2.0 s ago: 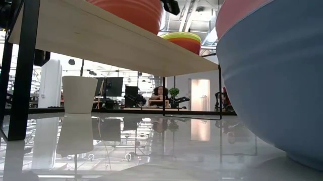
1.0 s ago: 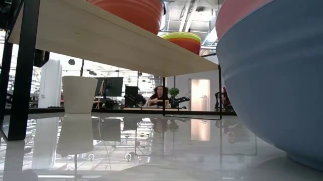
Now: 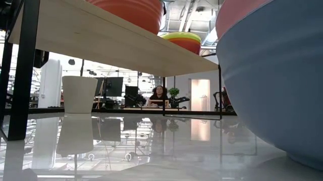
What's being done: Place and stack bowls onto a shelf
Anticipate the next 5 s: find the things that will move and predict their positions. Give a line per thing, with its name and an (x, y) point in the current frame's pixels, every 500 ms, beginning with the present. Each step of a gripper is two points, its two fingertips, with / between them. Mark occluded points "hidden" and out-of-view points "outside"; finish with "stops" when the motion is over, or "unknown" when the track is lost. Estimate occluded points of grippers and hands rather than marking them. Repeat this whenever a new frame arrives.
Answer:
left gripper: (165, 15)/(152, 10) (164, 11)/(152, 7) (163, 8)/(152, 4) outside outside outside outside outside outside (197, 9)/(193, 9) outside

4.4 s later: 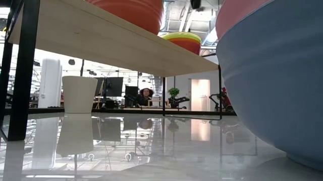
pink bowl: (283, 43) (283, 43) (283, 43) (283, 43) (283, 43) (284, 41) (288, 33) hidden hidden hidden hidden
left gripper: (197, 9)/(193, 9) outside outside outside outside outside outside outside outside (187, 6)/(184, 5) (187, 9)/(171, 2)

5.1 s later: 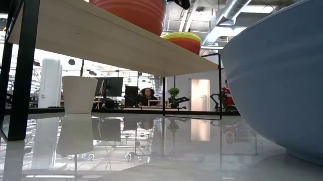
blue bowl: (285, 79) (285, 79) (285, 79) (285, 79) (285, 79) (285, 79) (285, 79) (285, 79) (285, 79) (285, 79) (282, 47)

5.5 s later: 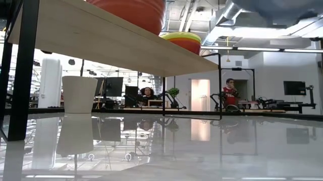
large coral ribbed bowl: (126, 13) (126, 13) (126, 13) (132, 14) (136, 15) stops
right gripper: outside outside outside outside (176, 5)/(179, 6) outside outside (189, 3)/(192, 4) (186, 2)/(190, 2) (186, 9)/(190, 9) outside

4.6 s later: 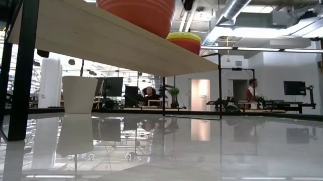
left gripper: outside outside outside outside (81, 39)/(76, 39) (90, 52)/(85, 52) stops
right gripper: (186, 10)/(190, 11) outside outside (279, 20)/(282, 23) (256, 33)/(261, 27) (254, 45)/(258, 40) stops

